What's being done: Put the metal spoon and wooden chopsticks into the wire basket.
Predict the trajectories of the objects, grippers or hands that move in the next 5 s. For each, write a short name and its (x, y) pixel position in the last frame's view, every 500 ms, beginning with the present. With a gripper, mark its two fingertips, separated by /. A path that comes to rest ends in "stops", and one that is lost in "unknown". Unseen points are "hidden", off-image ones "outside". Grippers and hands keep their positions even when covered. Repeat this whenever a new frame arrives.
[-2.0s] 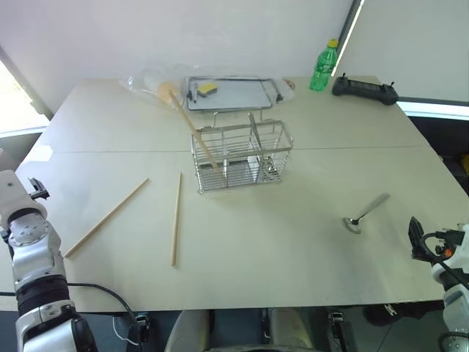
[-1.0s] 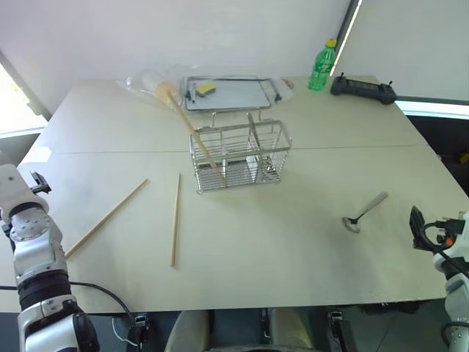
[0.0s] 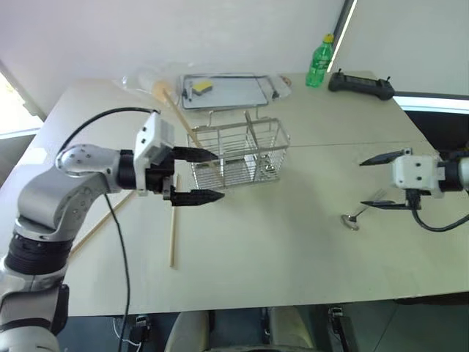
metal spoon: (365, 213) (365, 213) (365, 213) (364, 213) (361, 210) (332, 158) (286, 90) (267, 125) (264, 139) stops
left gripper: (218, 157)/(225, 195) (229, 165)/(234, 205) (234, 172)/(239, 213) (234, 169)/(240, 211) (236, 161)/(241, 203) (221, 131)/(232, 170) (220, 122)/(232, 161) (216, 114)/(229, 153) (188, 116)/(201, 151) (124, 142)/(137, 166) (133, 164)/(144, 186)
right gripper: (359, 165)/(360, 202) (347, 185)/(361, 219) (342, 203)/(366, 232) (350, 216)/(353, 219) (346, 213)/(348, 216) (331, 153)/(332, 161) (290, 71)/(284, 80) (292, 86)/(276, 100) (306, 108)/(292, 134) (304, 176)/(304, 216) (299, 169)/(292, 208)

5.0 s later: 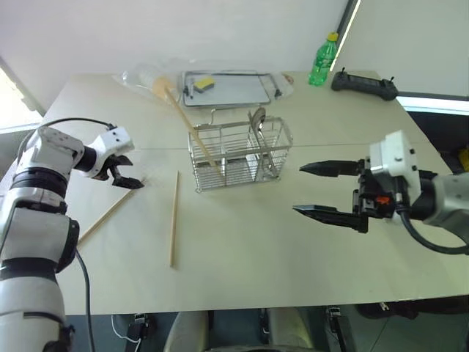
wooden chopstick: (107, 218) (107, 218) (102, 203) (140, 74) (213, 56) (218, 125) (211, 127) stops
left gripper: (133, 164)/(144, 186) (131, 171)/(142, 191) (138, 175)/(142, 180) (136, 35)/(140, 36) (207, 0)/(211, 0) (218, 11)/(234, 15) (196, 0)/(214, 0) (184, 88)/(194, 92) (171, 163)/(176, 171) (189, 172)/(193, 181) (187, 180)/(191, 188)
right gripper: (299, 169)/(292, 208) (303, 195)/(300, 235) (305, 190)/(301, 231) (304, 192)/(301, 231) (301, 190)/(296, 228) (305, 183)/(298, 219) (305, 183)/(298, 219) (300, 185)/(292, 219) (297, 186)/(287, 219) (297, 181)/(284, 213) (298, 179)/(284, 210)

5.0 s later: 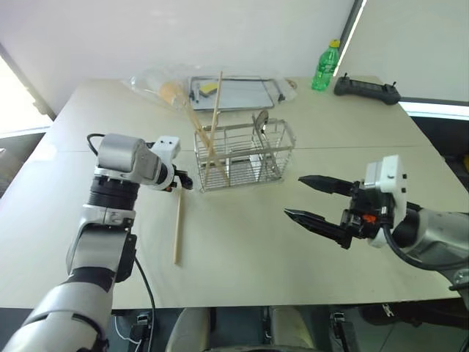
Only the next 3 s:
metal spoon: (264, 139) (264, 139) (266, 139) (273, 140) stops
wooden chopstick: (211, 127) (211, 127) (213, 127) (221, 128) stops
wooden chopstick: (177, 219) (168, 218) (151, 172) (126, 51) (164, 84) (202, 117) (217, 131)
left gripper: (187, 180)/(191, 188) (181, 177)/(185, 182) (152, 130)/(155, 132) (96, 4)/(101, 5) (148, 23)/(165, 30) (201, 42)/(228, 56) (224, 49)/(252, 66)
right gripper: (298, 179)/(284, 210) (298, 179)/(284, 211) (298, 180)/(286, 213) (299, 177)/(288, 209) (301, 176)/(290, 208) (303, 175)/(291, 207) (305, 172)/(293, 205)

